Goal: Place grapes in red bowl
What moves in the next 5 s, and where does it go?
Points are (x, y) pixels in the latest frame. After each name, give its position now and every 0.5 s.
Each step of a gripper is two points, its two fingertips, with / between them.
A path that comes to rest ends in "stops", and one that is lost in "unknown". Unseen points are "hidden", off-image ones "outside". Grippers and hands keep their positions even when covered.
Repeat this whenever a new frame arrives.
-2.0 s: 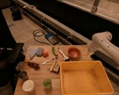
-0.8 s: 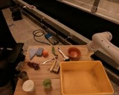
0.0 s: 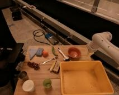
robot's right gripper: (87, 56)/(85, 48) (86, 54)/(81, 45) (75, 55)/(68, 48) (66, 63)/(58, 58) (67, 63)/(58, 58) (63, 58)/(54, 53) (53, 56)/(43, 52) (45, 57)/(35, 54) (44, 58)/(34, 56) (45, 59)/(36, 56) (39, 62)/(30, 58)

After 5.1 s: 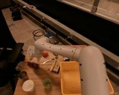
bunch of dark red grapes: (34, 66) (34, 66) (34, 66) (34, 66) (33, 66) (34, 66) (38, 63) (45, 58) (53, 55) (60, 52) (65, 50)
robot's right gripper: (39, 62)/(29, 59) (39, 64)/(29, 63) (39, 65)/(30, 63) (40, 67)/(31, 65) (37, 67)/(32, 66) (36, 67)/(33, 66) (36, 63)/(33, 62) (45, 57)/(42, 56) (56, 53)/(54, 51) (62, 52)/(60, 50) (64, 50)/(62, 48)

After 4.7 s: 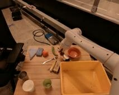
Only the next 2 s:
bunch of dark red grapes: (61, 52) (68, 49) (73, 47) (74, 50) (73, 52)
robot's right gripper: (62, 52)/(60, 50) (68, 48)/(66, 47) (76, 48)/(73, 44) (76, 51)/(71, 42) (76, 51)/(71, 42)

